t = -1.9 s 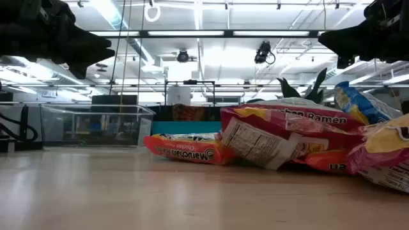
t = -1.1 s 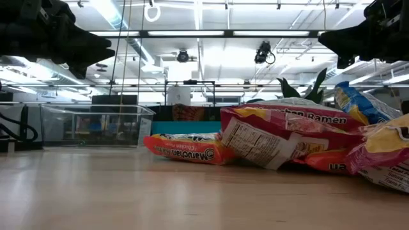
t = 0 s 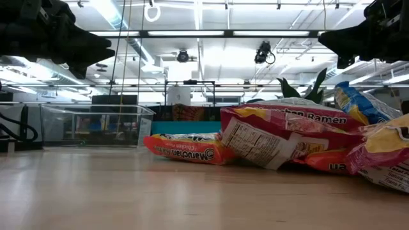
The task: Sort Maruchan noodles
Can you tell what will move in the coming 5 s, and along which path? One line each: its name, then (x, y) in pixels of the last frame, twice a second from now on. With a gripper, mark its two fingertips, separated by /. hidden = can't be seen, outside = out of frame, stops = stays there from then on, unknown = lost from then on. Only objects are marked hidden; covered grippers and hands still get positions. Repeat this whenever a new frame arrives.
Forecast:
orange chicken ramen packet: (189, 148) (189, 148) (189, 148) (189, 148) (189, 148) (189, 148) (189, 148) (189, 148) (190, 148) (190, 148) (185, 133)
robot's left gripper: (116, 54)/(112, 45) (116, 53)/(112, 45) (116, 53)/(112, 44) (117, 37)/(116, 27) (117, 40)/(116, 29) (148, 47)/(147, 38) (174, 83)/(170, 76) (147, 147)/(141, 146) (156, 150)/(150, 153) (157, 153)/(155, 154) (150, 119)/(149, 119)

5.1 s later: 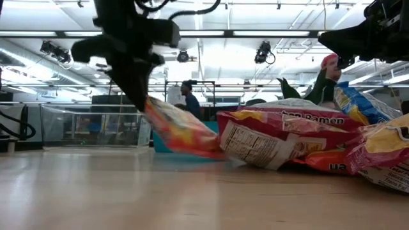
orange chicken ramen packet: (184, 129) (135, 66) (126, 84) (116, 108) (110, 129) (108, 139) stops
robot's left gripper: (144, 109)/(144, 109) (135, 47)/(135, 47) (118, 56)/(118, 56) (109, 94)/(109, 94) (101, 111)/(102, 111) (122, 88)/(124, 86) (163, 69)/(163, 64) (187, 104)/(184, 99) (243, 105)/(237, 106) (224, 105)/(217, 111) (231, 108)/(218, 120)

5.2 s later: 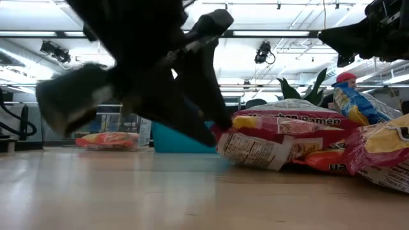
dark red ramen packet: (278, 141) (271, 140) (257, 142) (256, 146) (253, 111) (251, 75) (251, 53) (261, 82) (271, 112) hidden hidden
dark red roast beef ramen packet: (291, 121) (289, 121) (286, 123) (286, 123) (282, 127) (279, 132) (276, 136) stops
robot's left gripper: (232, 128)/(218, 145) (231, 116)/(221, 134) (213, 124)/(209, 139) (215, 137)/(212, 148) (202, 112)/(202, 113) (234, 23)/(234, 23) (255, 15)/(256, 15) (270, 51)/(270, 51) (269, 98)/(269, 98) (253, 84)/(254, 85) (251, 87)/(247, 82)

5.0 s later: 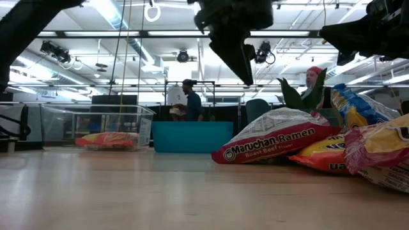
dark red roast beef ramen packet: (276, 136) (276, 136) (276, 136) (270, 138) (275, 89) (278, 98) (281, 104) hidden hidden hidden hidden
robot's left gripper: (251, 87)/(247, 82) (275, 103)/(274, 102) (286, 115)/(286, 114) (282, 116)/(282, 117) (278, 65)/(278, 65) (278, 47)/(278, 47) (275, 91)/(275, 91) (269, 81)/(271, 80) (254, 112)/(250, 111) (247, 151)/(242, 156) (254, 143)/(253, 140)

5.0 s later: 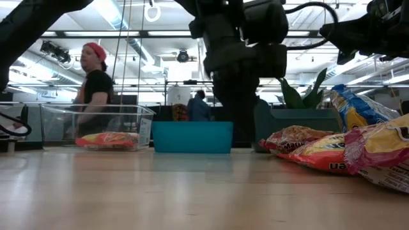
dark red and white ramen packet: (300, 142) (301, 142) (301, 142) (302, 137) (304, 112) (307, 87) (305, 81) (296, 104) (289, 119) stops
robot's left gripper: (254, 143)/(253, 140) (260, 148)/(266, 139) (260, 150)/(267, 143) (265, 149)/(269, 145) (265, 122)/(265, 122) (291, 54)/(291, 54) (296, 46)/(296, 46) (278, 106)/(279, 106) (277, 64)/(277, 59) (275, 105)/(265, 96) (350, 113)/(367, 97)

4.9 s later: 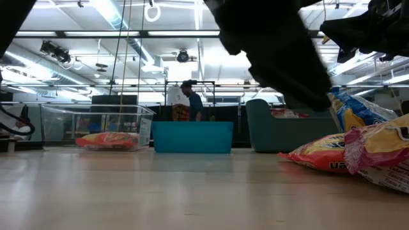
dark red and yellow ramen packet: (399, 153) (399, 154) (400, 156) (400, 162) (401, 160) (382, 112) (333, 77) (299, 75) (292, 79) (287, 105) (288, 114)
robot's left gripper: (328, 112)/(329, 96) (364, 77)/outside (354, 128)/(408, 134) (354, 164)/outside (363, 170)/(389, 179) (362, 76)/(365, 75) (323, 37)/(324, 36) (294, 49)/(295, 49) (286, 54)/(287, 53) (277, 93)/(277, 93) (269, 104)/(273, 105)

